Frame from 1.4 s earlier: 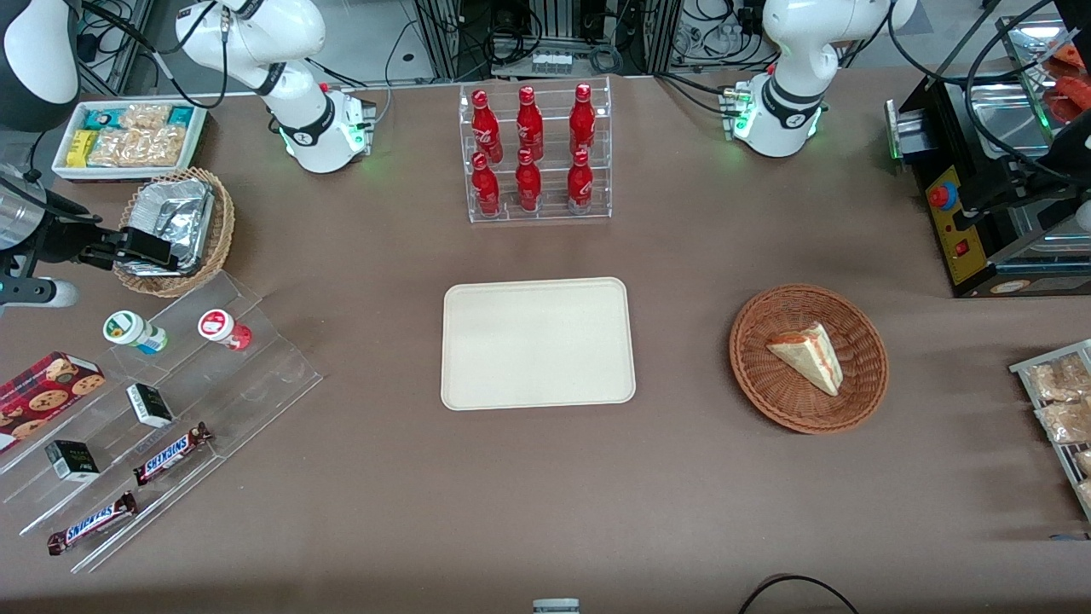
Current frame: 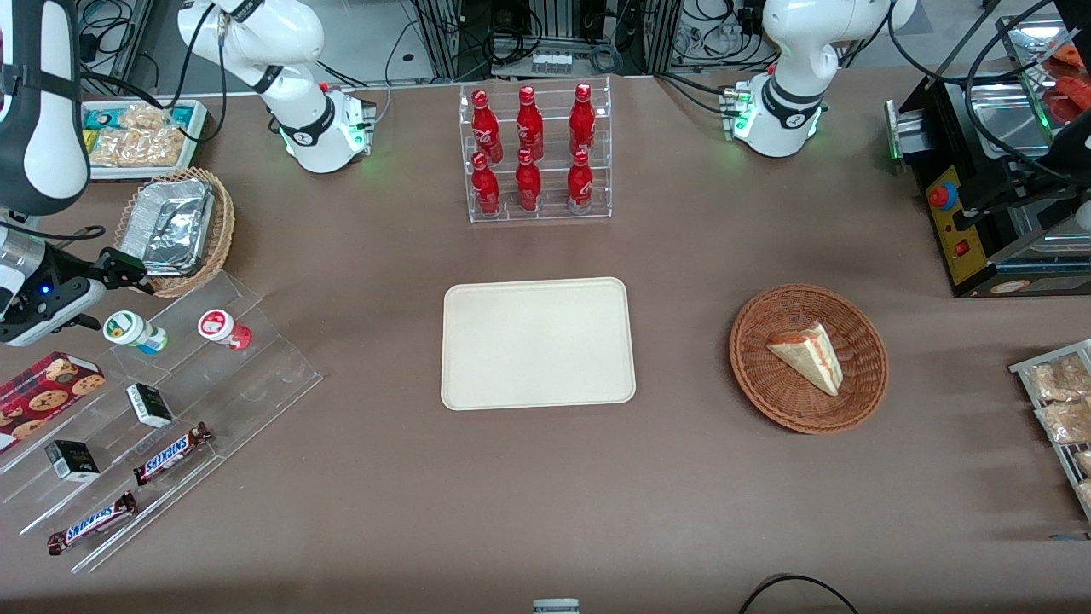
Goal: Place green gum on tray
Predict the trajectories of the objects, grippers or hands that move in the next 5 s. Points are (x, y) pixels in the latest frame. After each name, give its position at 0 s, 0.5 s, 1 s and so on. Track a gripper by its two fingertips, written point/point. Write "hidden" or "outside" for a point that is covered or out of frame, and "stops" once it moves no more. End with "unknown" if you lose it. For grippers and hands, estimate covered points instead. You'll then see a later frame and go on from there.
green gum bottle with white lid: (135, 331) (135, 331) (135, 331) (135, 331) (135, 331) (145, 328) (210, 327) (324, 322) (429, 319) hidden hidden
gripper: (99, 324)/(149, 292) (88, 338)/(135, 302) (93, 345)/(139, 310) (104, 347)/(146, 315) (118, 340)/(145, 319) (102, 334)/(132, 311) (179, 338)/(209, 318) (309, 318)/(341, 305) (411, 314)/(443, 308) (474, 327)/(505, 325) (502, 337)/(531, 337)

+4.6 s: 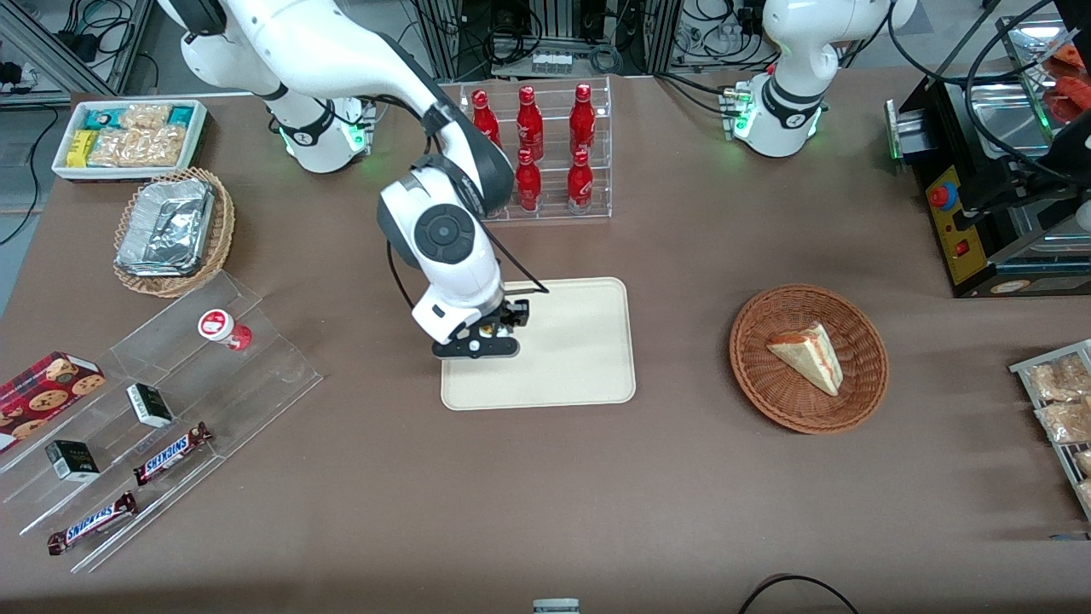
gripper: (479, 330)/(509, 329) (505, 339)/(534, 339) (517, 343)/(544, 344) (514, 344)/(552, 344) (513, 343)/(557, 343) (504, 340)/(551, 336) (441, 306)/(494, 295) (370, 295)/(426, 279) (264, 310)/(321, 296) (183, 299)/(239, 291) (136, 265)/(195, 259)

